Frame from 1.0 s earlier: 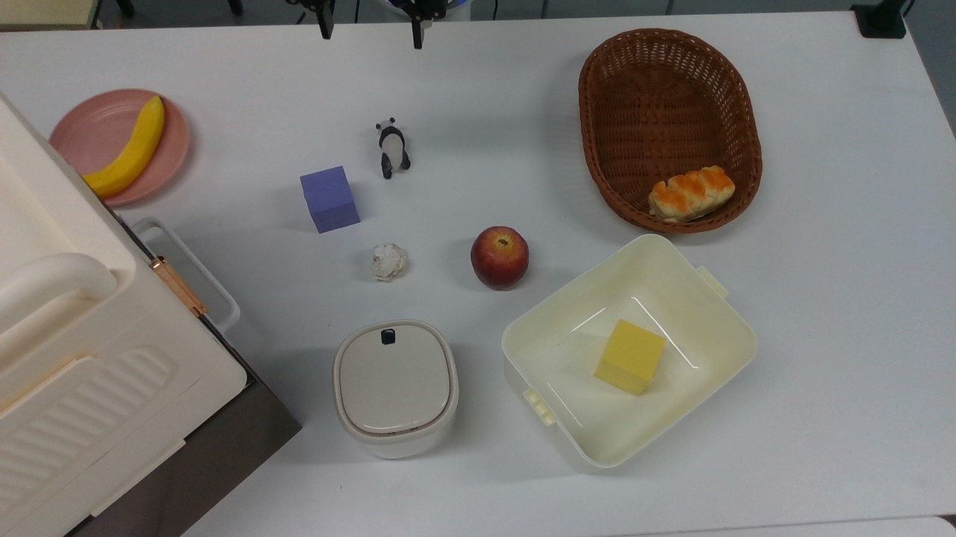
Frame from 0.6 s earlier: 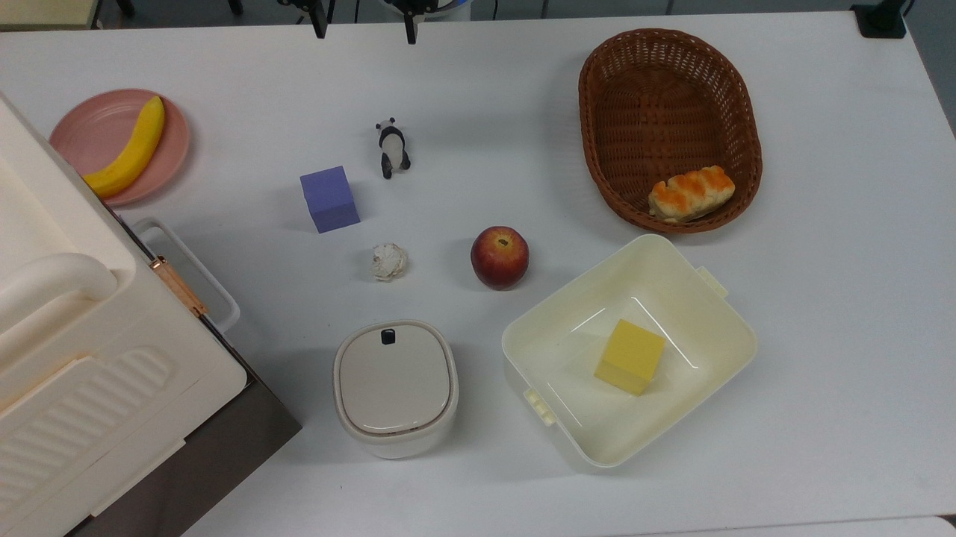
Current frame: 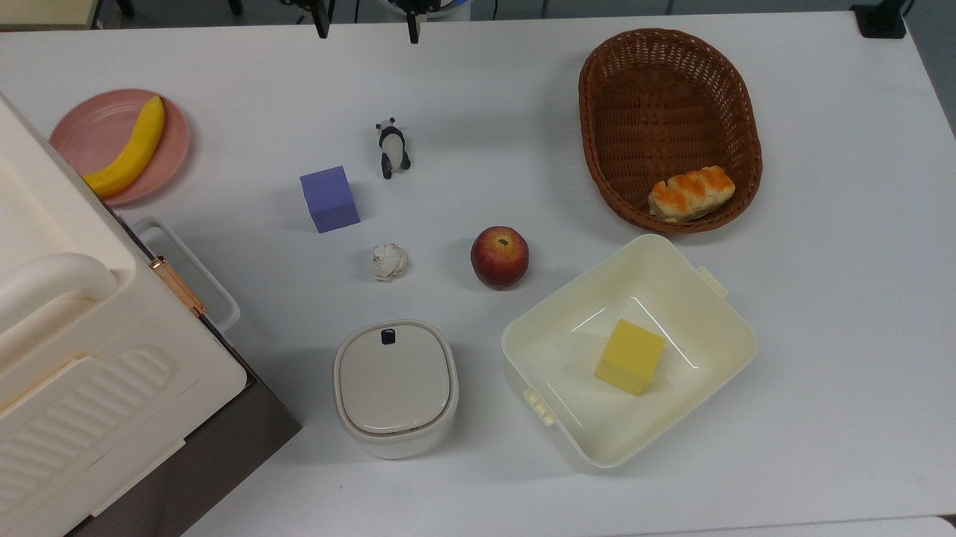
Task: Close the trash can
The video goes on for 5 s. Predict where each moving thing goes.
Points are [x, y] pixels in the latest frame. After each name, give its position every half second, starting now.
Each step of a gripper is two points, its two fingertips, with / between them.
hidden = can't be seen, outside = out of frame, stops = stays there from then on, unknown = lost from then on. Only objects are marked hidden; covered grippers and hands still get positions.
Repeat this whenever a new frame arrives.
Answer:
gripper: [331, 34]/[413, 39] [332, 34]/[414, 39] [332, 34]/[414, 39] [332, 34]/[414, 39] [332, 34]/[414, 39] [332, 34]/[414, 39] [332, 34]/[414, 39] [332, 34]/[414, 39] [331, 36]/[414, 41] [330, 54]/[413, 59] [352, 170]/[390, 173]

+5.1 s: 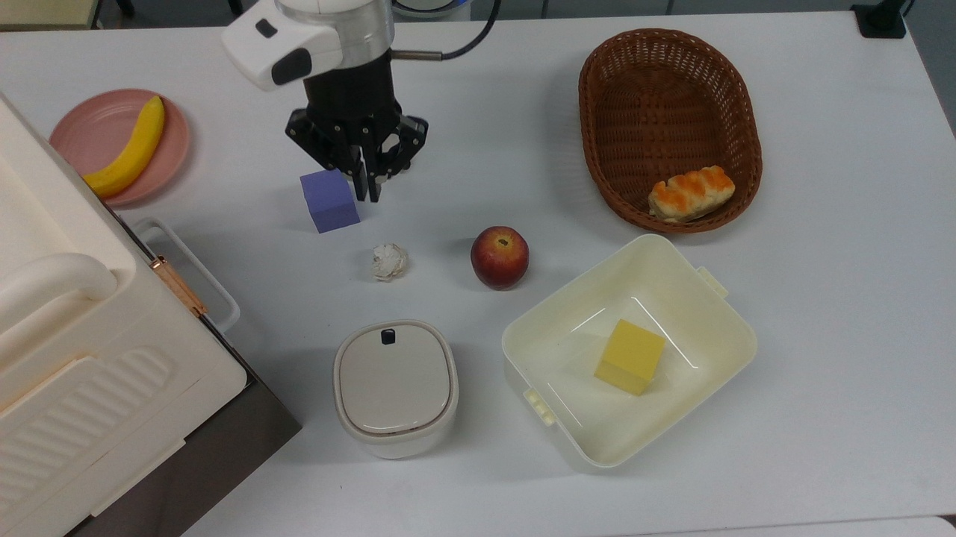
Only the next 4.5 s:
gripper: [363, 193]/[378, 194] [361, 281]/[362, 282] [373, 301]/[374, 301] [374, 310]/[375, 310] [381, 325]/[382, 325] [385, 329]/[386, 329] [381, 324]/[385, 324] [355, 257]/[425, 262] [351, 108]/[436, 115] [346, 53]/[430, 65]

